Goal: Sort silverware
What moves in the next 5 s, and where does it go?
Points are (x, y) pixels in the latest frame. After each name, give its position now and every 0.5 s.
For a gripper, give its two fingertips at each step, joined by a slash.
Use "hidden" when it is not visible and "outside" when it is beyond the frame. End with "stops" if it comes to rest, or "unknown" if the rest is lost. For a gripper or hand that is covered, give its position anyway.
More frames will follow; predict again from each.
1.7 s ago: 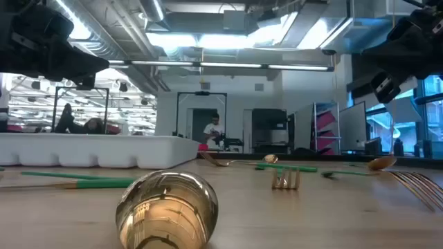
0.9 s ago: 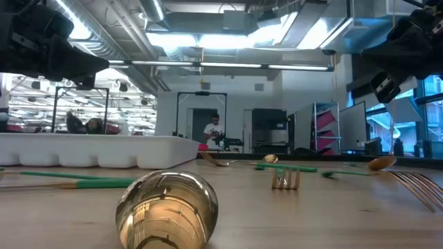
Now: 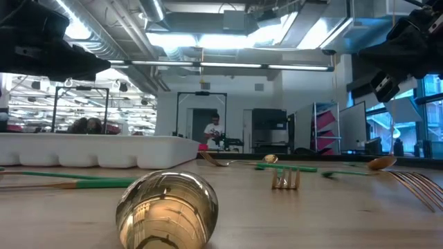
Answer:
gold fork with green handle: (57, 176) (57, 176) (57, 176) (57, 176) (57, 176) (57, 176) (57, 176) (57, 176) (56, 175) (56, 174) (64, 136)
robot's left gripper: (109, 67)/(109, 66) outside outside outside (135, 4)/(135, 3) (85, 100)/(85, 100) (37, 155)/(26, 148) (74, 170)/(68, 169) (57, 183)/(47, 184) (53, 189)/(52, 189) (78, 139)/(78, 139)
robot's right gripper: (359, 58)/(358, 58) (357, 31)/(357, 31) (353, 28)/(353, 29) (352, 11)/(351, 12) outside outside outside outside stops

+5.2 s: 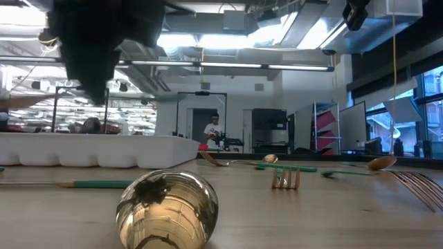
gold fork with green handle: (72, 100) (61, 64) (62, 104) hidden hidden hidden hidden hidden hidden hidden hidden
robot's left gripper: (104, 100)/(105, 100) (90, 74)/(90, 74) (67, 113)/(69, 113) (64, 139)/(65, 139) (64, 149)/(70, 149) (64, 148)/(72, 148) (86, 123)/(93, 121) (89, 116)/(95, 114) stops
robot's right gripper: outside outside outside/(306, 10) (307, 22)/(299, 32) (306, 24)/(298, 33) (291, 44)/(290, 53) (266, 95)/(268, 102) (246, 143)/(249, 144) (247, 156)/(250, 155) (248, 160)/(252, 161) (249, 171)/(253, 170)

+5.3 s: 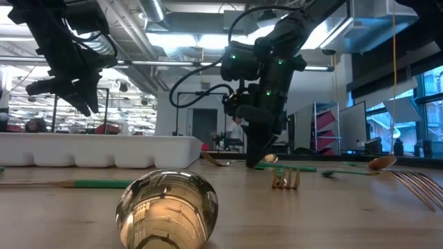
gold knife with green handle: (270, 166) (263, 164) (258, 152) (254, 125) (218, 110) (160, 105) hidden hidden hidden hidden hidden
robot's left gripper: (90, 116)/(97, 114) (90, 116)/(97, 114) (90, 116)/(97, 114) (91, 116)/(97, 114) (91, 115)/(98, 113) (91, 115)/(97, 112) (91, 113)/(98, 111) (91, 113)/(98, 111) (91, 113)/(98, 111) (131, 67)/(135, 61) (142, 14)/(141, 3)
robot's right gripper: (252, 176)/(254, 176) (253, 177)/(254, 177) (249, 156)/(249, 156) (263, 129)/(263, 129) (209, 93)/(208, 92) (161, 99)/(159, 97) (151, 142)/(149, 140) (159, 142)/(156, 140) (162, 144)/(155, 136) (159, 108)/(154, 101) (202, 66)/(197, 63)

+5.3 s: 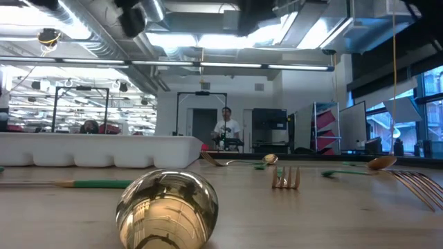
gold spoon with green handle: (167, 210) (167, 210) (167, 210) (167, 210) (167, 210) (167, 210) (180, 197) (179, 143) (127, 57) (105, 96) hidden
robot's left gripper: outside outside outside (197, 64)/(166, 60) (190, 135)/(154, 141) (189, 177)/(150, 188) (176, 198)/(167, 201) (204, 95)/(202, 95) (121, 72)/(121, 72) (101, 106)/(101, 106) (83, 136)/(83, 136)
robot's right gripper: (244, 36)/(241, 37) outside outside outside (390, 14)/(395, 25) (390, 32)/(395, 43) (390, 31)/(395, 43) (390, 27)/(395, 39) (390, 20)/(391, 32) (386, 19)/(388, 30) (386, 18)/(388, 30)

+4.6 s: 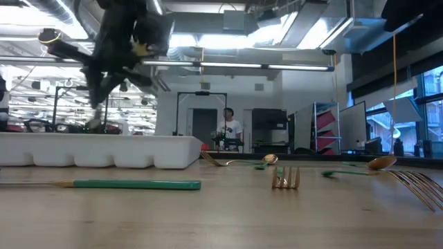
robot's left gripper: (93, 110)/(93, 110) (85, 142)/(85, 142) (93, 155)/(83, 152) (93, 153)/(86, 151) (102, 136)/(97, 135) (139, 99)/(137, 97) (147, 49)/(146, 45) (135, 18)/(134, 13) (138, 21)/(136, 16) stops
robot's right gripper: (386, 19)/(388, 30) (384, 18)/(386, 30) (383, 18)/(385, 30) (380, 18)/(383, 29) (373, 18)/(376, 29) (315, 52)/(326, 58) (282, 92)/(294, 96) (344, 117)/(356, 115) (366, 153)/(378, 150) (363, 166)/(375, 164) (369, 176)/(375, 176)

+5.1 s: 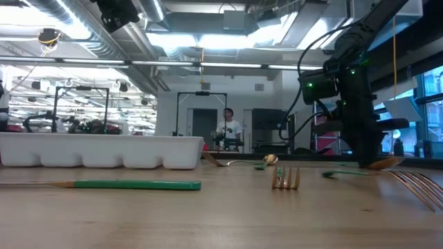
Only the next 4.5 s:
gold spoon with green handle: (374, 165) (322, 126) (270, 88) (217, 50) (180, 68) (143, 85) (106, 103) hidden hidden hidden
robot's left gripper: (138, 21)/(136, 16) (131, 10)/(129, 4) (89, 23)/(88, 18) (66, 21)/(64, 15) (57, 14)/(54, 9) (52, 25)/(49, 20) stops
robot's right gripper: (373, 177)/(375, 176) (348, 161)/(348, 161) (303, 126)/(303, 126) (204, 53)/(205, 54) (123, 50)/(123, 51) (111, 84)/(111, 85) (116, 99)/(116, 99) (102, 122)/(102, 123) (96, 138)/(99, 140) (90, 132)/(95, 139)

